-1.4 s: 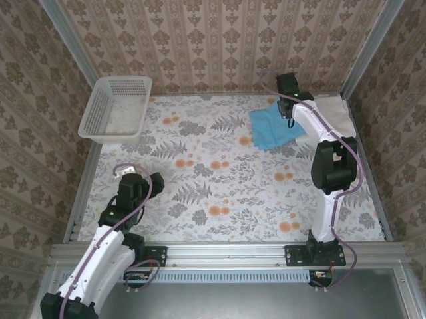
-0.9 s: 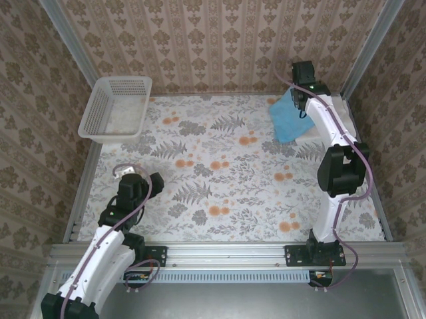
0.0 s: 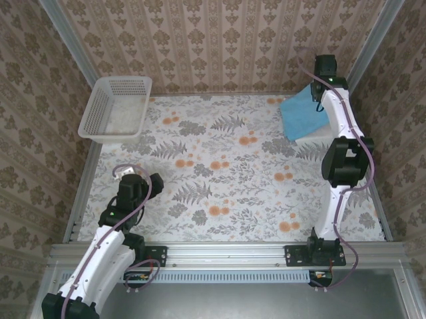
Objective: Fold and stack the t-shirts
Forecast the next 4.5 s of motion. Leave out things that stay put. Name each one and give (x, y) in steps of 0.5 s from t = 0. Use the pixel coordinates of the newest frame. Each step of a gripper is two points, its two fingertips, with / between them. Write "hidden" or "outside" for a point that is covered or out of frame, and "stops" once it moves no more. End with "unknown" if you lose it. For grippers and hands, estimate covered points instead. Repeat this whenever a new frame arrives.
folded blue t-shirt: (309, 114) (315, 117) stops
robot's left gripper: (133, 188)/(155, 177) (133, 187)/(154, 177) (134, 187)/(155, 176) (139, 175)/(162, 168) (137, 129)/(163, 125) (116, 158)/(140, 151) (118, 158)/(141, 153) (126, 153)/(149, 152) stops
robot's right gripper: (330, 92)/(330, 92) (336, 101)/(340, 101) (335, 93)/(359, 96) (297, 111)/(324, 117) (287, 136)/(311, 139) (286, 145)/(310, 145) (289, 145)/(313, 146) (284, 153)/(307, 153) (287, 144)/(310, 145) (287, 145)/(310, 146)

